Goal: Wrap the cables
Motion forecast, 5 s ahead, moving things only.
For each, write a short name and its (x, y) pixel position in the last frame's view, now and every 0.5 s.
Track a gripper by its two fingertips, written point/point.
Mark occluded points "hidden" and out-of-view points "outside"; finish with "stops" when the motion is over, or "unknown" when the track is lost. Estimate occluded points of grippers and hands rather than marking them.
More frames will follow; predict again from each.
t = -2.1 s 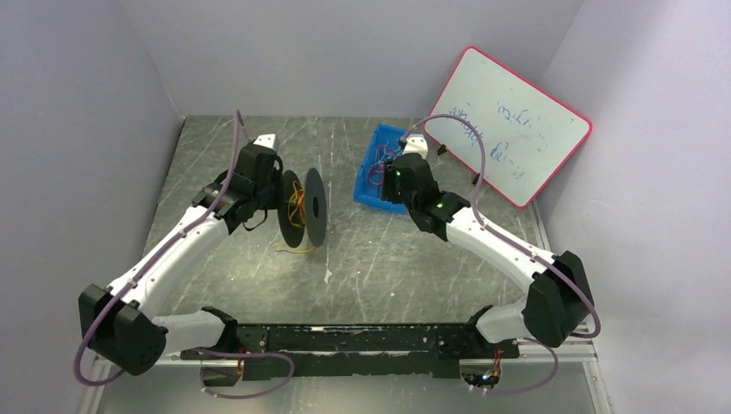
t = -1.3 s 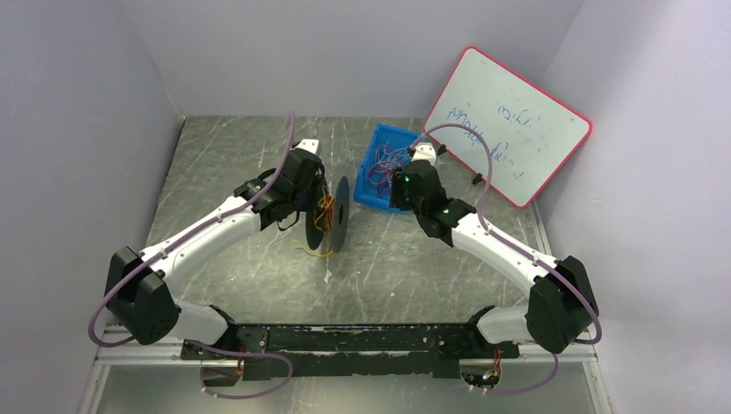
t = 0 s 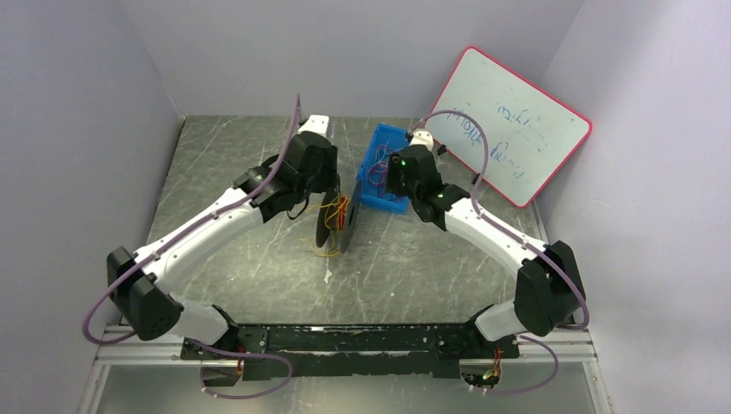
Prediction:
white cable: (389, 165) (389, 165) (389, 165) (389, 165) (389, 165) (389, 165) (389, 165) (390, 165) (391, 162) (390, 154) (393, 132)
robot's left gripper: (313, 173)/(334, 175) (268, 169)/(295, 172) (258, 187)/(284, 190) (262, 191)/(288, 195) (260, 192)/(286, 196) stops
robot's right gripper: (387, 177)/(402, 178) (390, 152)/(405, 152) (394, 149)/(406, 151) (391, 149)/(401, 153) (394, 145)/(401, 150) (399, 150)/(405, 155) (404, 150)/(404, 150) (405, 143)/(405, 143) (408, 123)/(408, 123) (403, 94)/(403, 94) (407, 63)/(407, 63)

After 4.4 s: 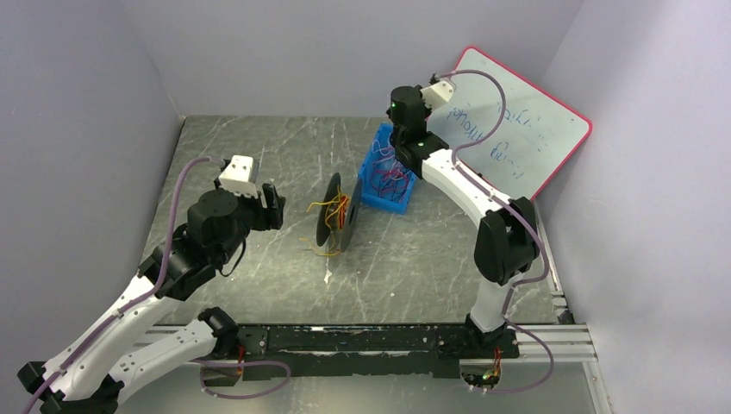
white cable: (389, 157) (392, 135) (401, 111) (424, 100) (462, 95) (428, 147) (396, 200) (398, 231) (395, 248) stops
robot's right gripper: (404, 98)/(404, 98) (405, 68)/(405, 68) (415, 37)/(415, 37) (454, 2)/(454, 2) outside (470, 92)/(470, 92) (411, 194)/(411, 194) (403, 232)/(417, 234) (395, 209)/(413, 212) (378, 206)/(394, 211) (379, 198)/(390, 203)

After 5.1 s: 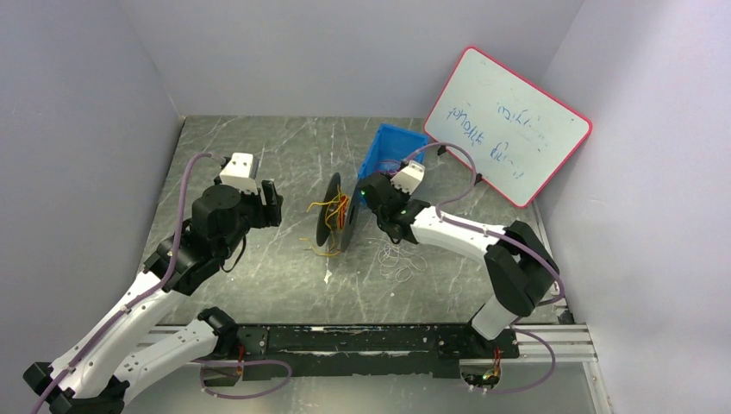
white cable: (395, 252) (395, 252) (395, 252) (395, 252) (396, 233) (399, 204) (403, 184) (416, 181) (424, 175) (405, 165) (405, 175)
robot's left gripper: (254, 193)/(281, 196) (255, 194)/(282, 197) (255, 194)/(282, 197) (255, 194)/(282, 197) (255, 194)/(282, 197) (256, 194)/(283, 197) (256, 194)/(283, 197) (257, 194)/(283, 197) (257, 194)/(283, 197) (268, 193)/(294, 198) (305, 162)/(329, 170)
robot's right gripper: (378, 195)/(389, 201) (388, 191)/(397, 197) (388, 193)/(393, 197) (389, 189)/(389, 189) (399, 140)/(399, 140) (414, 110)/(414, 110) (436, 78)/(436, 78) (460, 46)/(460, 46) (473, 13)/(473, 13) (455, 5)/(455, 5) (440, 9)/(440, 9)

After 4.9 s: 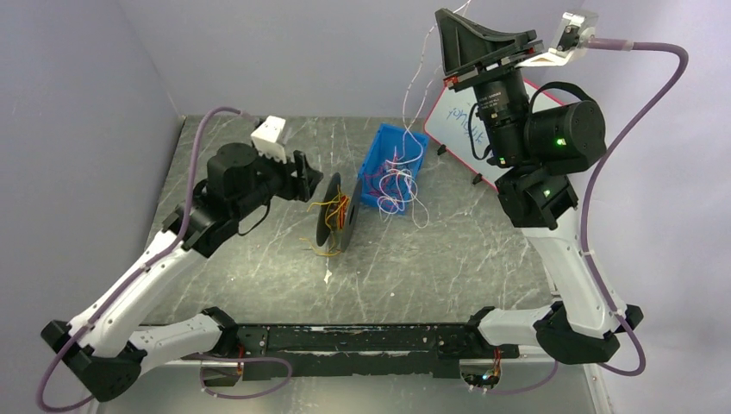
white cable: (404, 169) (411, 192) (422, 191) (437, 203) (422, 200) (435, 199) (424, 200) (436, 197) (473, 210) (506, 229) (480, 191)
robot's left gripper: (297, 166)/(322, 174) (333, 149)/(356, 158) (360, 153)/(377, 160) (377, 170)/(389, 175) (375, 182)/(385, 186) (378, 186)/(385, 189) (387, 184)/(390, 185) (393, 169)/(393, 169) (378, 150)/(379, 150) (378, 152)/(378, 152) (366, 137)/(367, 137)
robot's right gripper: (440, 9)/(440, 9) (445, 10)/(445, 10) (481, 17)/(481, 17) (484, 19)/(484, 19) (486, 19)/(486, 19) (486, 17)/(486, 17) (487, 17)/(487, 17) (504, 16)/(504, 16) (592, 17)/(592, 17) (620, 30)/(620, 30) (585, 40)/(585, 40)

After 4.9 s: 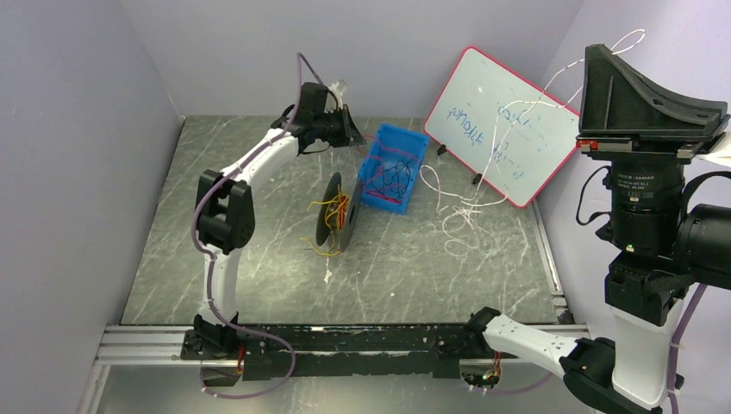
white cable: (481, 189) (475, 206) (474, 220) (431, 210) (415, 231) (408, 240) (401, 248) (394, 258) (389, 267) (385, 275) (387, 279)
robot's left gripper: (366, 142)/(367, 142) (366, 123)/(366, 123) (380, 129)/(380, 129) (387, 140)/(388, 140) (387, 149)/(399, 150) (378, 125)/(395, 128) (370, 149)/(383, 156) (366, 197)/(371, 209) (372, 226)/(372, 243) (378, 251)/(378, 270) (386, 270)/(385, 278)
robot's right gripper: (585, 40)/(585, 40) (584, 41)/(584, 41) (542, 64)/(542, 64) (488, 107)/(488, 107) (440, 145)/(440, 145) (422, 176)/(422, 176) (404, 198)/(404, 198) (383, 228)/(383, 228) (380, 246)/(380, 246) (389, 245)/(389, 245) (405, 233)/(405, 233)

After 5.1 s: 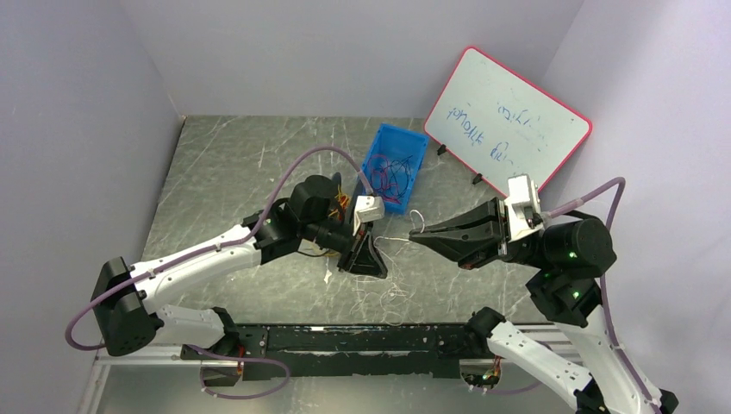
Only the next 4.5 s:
white cable: (387, 280) (389, 278) (394, 274) (396, 272) (398, 270) (399, 263) (402, 264) (402, 264) (402, 264) (398, 277)
robot's left gripper: (387, 274)/(386, 277) (385, 265)/(386, 278) (364, 258)/(372, 277) (362, 273)/(371, 290) (371, 286)/(373, 288) (371, 270)/(371, 270) (364, 272)/(364, 273) (365, 286)/(366, 286) (366, 297)/(366, 298) (370, 272)/(370, 273)
robot's right gripper: (408, 231)/(408, 231) (409, 226)/(409, 226) (417, 223)/(417, 223) (420, 225)/(420, 225) (421, 226)/(421, 226) (435, 195)/(435, 195) (450, 177)/(450, 177) (443, 180)/(443, 180) (438, 174)/(438, 174) (425, 200)/(425, 200)

